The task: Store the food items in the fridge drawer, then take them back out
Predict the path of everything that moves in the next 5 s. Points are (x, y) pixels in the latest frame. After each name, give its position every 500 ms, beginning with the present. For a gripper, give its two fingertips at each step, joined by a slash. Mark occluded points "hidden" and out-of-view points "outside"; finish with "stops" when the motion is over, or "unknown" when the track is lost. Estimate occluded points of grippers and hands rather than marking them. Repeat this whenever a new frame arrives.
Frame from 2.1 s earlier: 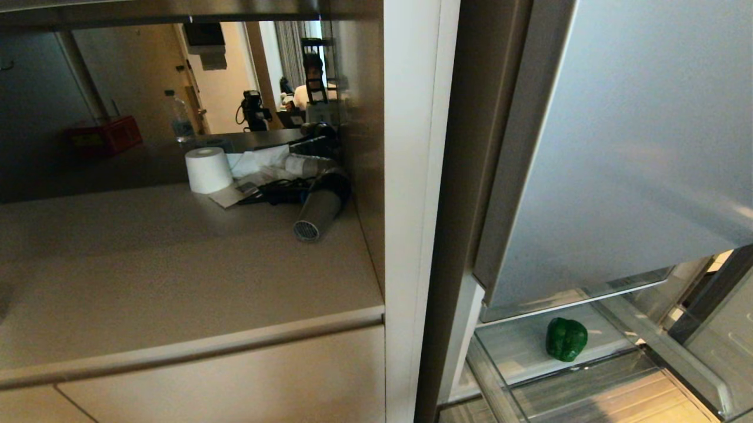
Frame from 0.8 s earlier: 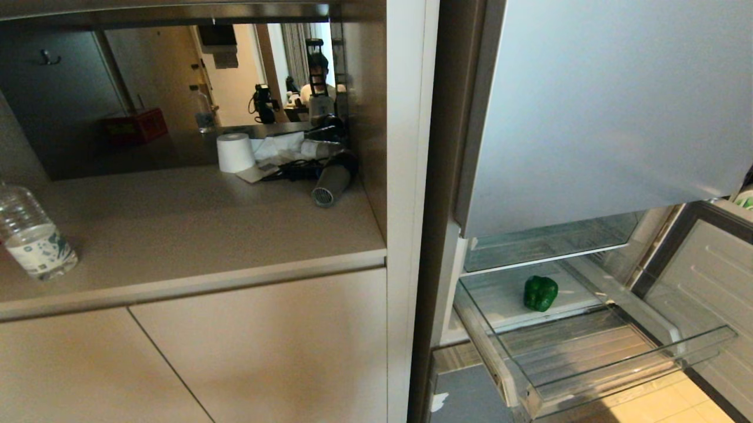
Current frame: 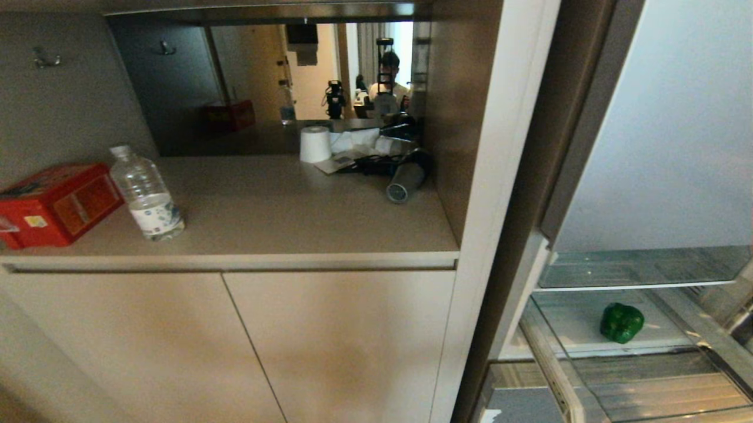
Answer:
yellow-brown potato: hidden hidden hidden (723, 333) (581, 251) (500, 204) (462, 187) (451, 190) (448, 195) (444, 197) (441, 200)
green bell pepper: (621, 323) (724, 375) (752, 397) (752, 397) (752, 397) (752, 397) (752, 397) (752, 397) hidden hidden hidden
robot's right gripper: outside outside outside (728, 347)/(744, 301) (560, 262)/(577, 236) (458, 190)/(493, 184) (439, 181)/(476, 178) (430, 192)/(464, 188) (426, 195)/(460, 191) stops

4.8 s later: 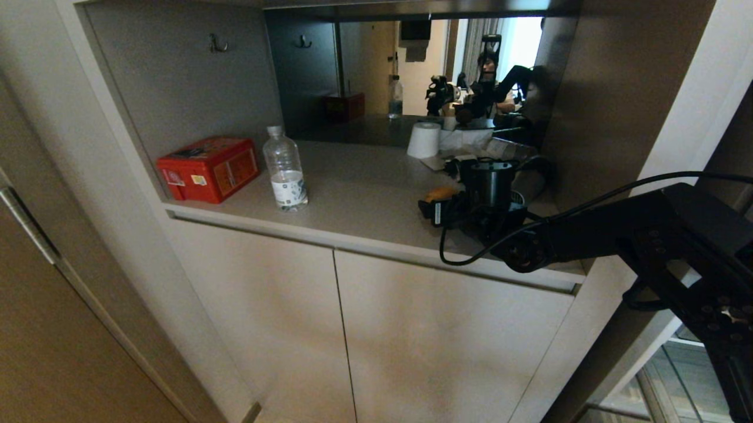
yellow-brown potato: (441, 200) (441, 200) (441, 200) (441, 200) (441, 200) (441, 200) (441, 200) (441, 200) (441, 200) (410, 201) (316, 206)
green bell pepper: hidden hidden (752, 397) (752, 397) (752, 397) (752, 397) (752, 397) (752, 397) (752, 397) (715, 378) (606, 321)
robot's right gripper: (421, 199)/(462, 194) (421, 197)/(464, 192) (429, 185)/(476, 180) (459, 194)/(487, 189) (604, 218)/(606, 218) (494, 168)/(494, 167) outside outside stops

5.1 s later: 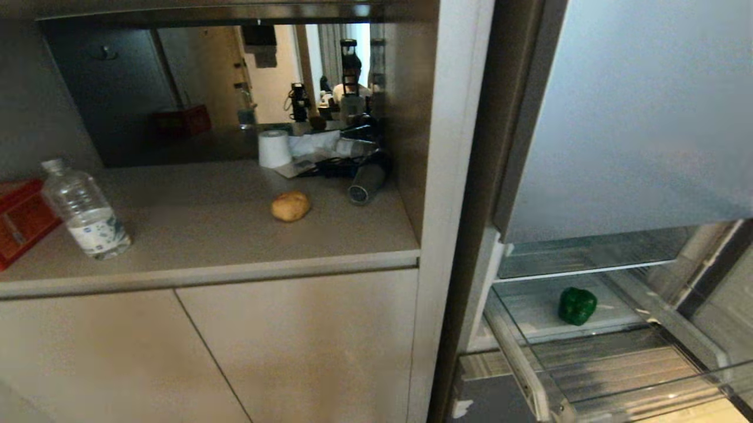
yellow-brown potato: (291, 207) (218, 221) (205, 223) (199, 228) (175, 249) (164, 261) stops
green bell pepper: (576, 305) (512, 286) (501, 283) (504, 288) (514, 310) (520, 321) stops
robot's right gripper: outside outside outside outside outside outside outside outside (706, 381)/(708, 381) (623, 366)/(625, 366) (602, 370)/(603, 370)

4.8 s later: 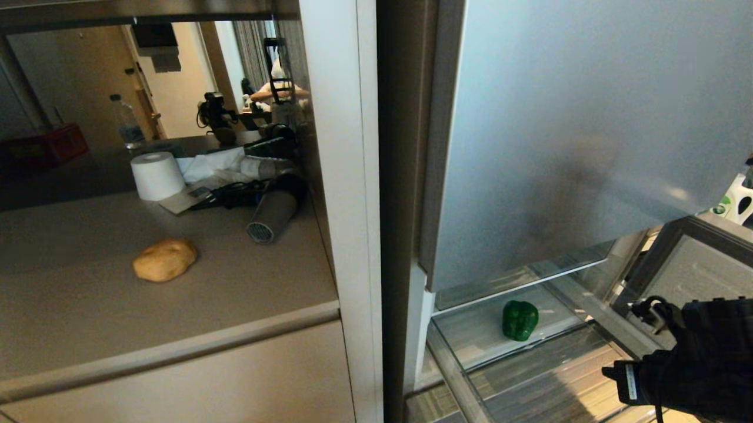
robot's right gripper: (609, 370)/(610, 370) (593, 359)/(594, 359) (575, 343)/(576, 343) (550, 328)/(569, 326) (533, 335)/(565, 327) (524, 329)/(561, 318) (514, 323)/(551, 311) (510, 325)/(547, 313) (506, 318)/(542, 307) (502, 317)/(538, 306) (501, 317)/(535, 305)

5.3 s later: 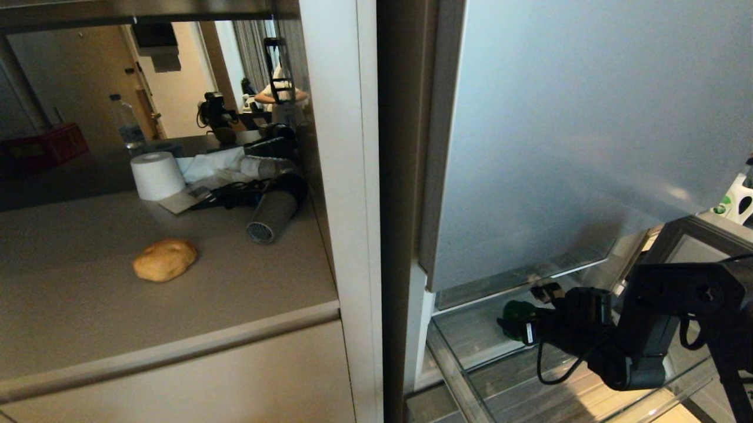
green bell pepper: (520, 321) (520, 323) (531, 333) (554, 347) (569, 348) (600, 363) (648, 367) (719, 397) hidden hidden hidden
robot's right gripper: (500, 319)/(534, 308) (502, 319)/(529, 310) (513, 332)/(541, 322) (533, 345)/(563, 333) (544, 345)/(576, 332) (573, 359)/(608, 343) (614, 365)/(655, 348) (705, 381)/outside outside outside outside

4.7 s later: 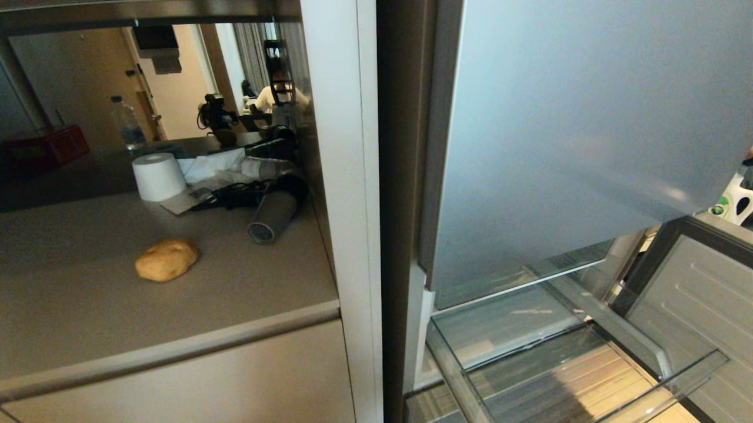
yellow-brown potato: (165, 261) (165, 261) (165, 261) (203, 250) (256, 237) (293, 230) (292, 226) (298, 215) (302, 208) (304, 204) (306, 202)

